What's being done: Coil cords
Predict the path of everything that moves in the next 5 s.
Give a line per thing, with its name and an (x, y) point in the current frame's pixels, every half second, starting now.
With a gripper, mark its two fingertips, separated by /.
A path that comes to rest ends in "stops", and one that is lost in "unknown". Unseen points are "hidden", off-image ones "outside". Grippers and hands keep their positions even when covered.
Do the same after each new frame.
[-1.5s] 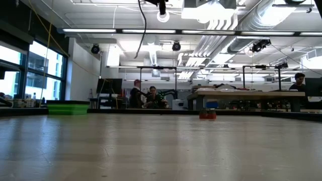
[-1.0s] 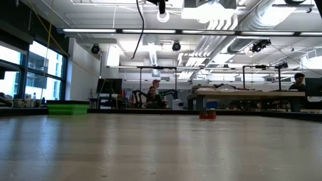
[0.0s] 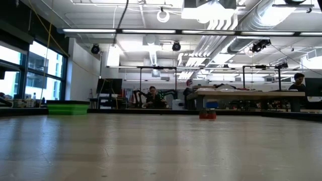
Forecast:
dark cord: (122, 17) (121, 14) (119, 10) (119, 7) (136, 8) (145, 16) (135, 24) (145, 28) (142, 27) (143, 27) (145, 28)
robot's right gripper: outside outside outside outside outside outside outside/(143, 4) (147, 9)/(149, 15) (145, 16)/(147, 21) (144, 18)/(145, 20) (150, 9)/(152, 14)

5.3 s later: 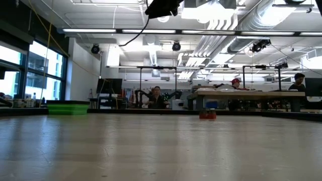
dark cord: (145, 28) (143, 27) (142, 27) (132, 18) hidden hidden hidden hidden hidden hidden (104, 5)
robot's right gripper: (147, 14)/(150, 18) (147, 14)/(149, 16) (147, 13)/(148, 15) (141, 2)/(141, 2) outside outside outside outside outside outside outside

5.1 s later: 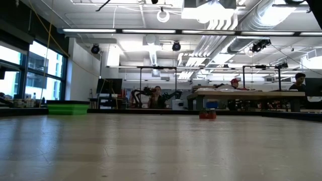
dark cord: (104, 5) (142, 5) (127, 11) (133, 10) (134, 5) (128, 3) (136, 9) (137, 10) hidden hidden hidden

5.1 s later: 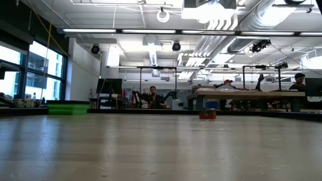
dark cord: hidden hidden hidden hidden hidden (133, 10) (136, 7) (139, 4) (140, 3) hidden hidden

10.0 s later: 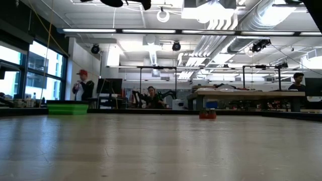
dark cord: (127, 3) (128, 2) hidden hidden hidden (122, 70) (121, 88) (118, 100) (115, 112) stops
grey wire spool: (112, 1) (114, 1) (111, 1) (104, 4) (112, 34) (122, 69) (122, 86) (118, 98) (115, 110) stops
robot's left gripper: outside outside outside outside (125, 15)/(125, 15) (118, 71)/(118, 71) (120, 78)/(120, 78) (123, 82)/(123, 82) (114, 102)/(117, 97) (113, 105)/(117, 94) (113, 107)/(118, 94)
robot's right gripper: outside outside outside outside (170, 13)/(170, 17) (180, 46)/(182, 54) (182, 55)/(185, 63) (180, 62)/(182, 70) stops

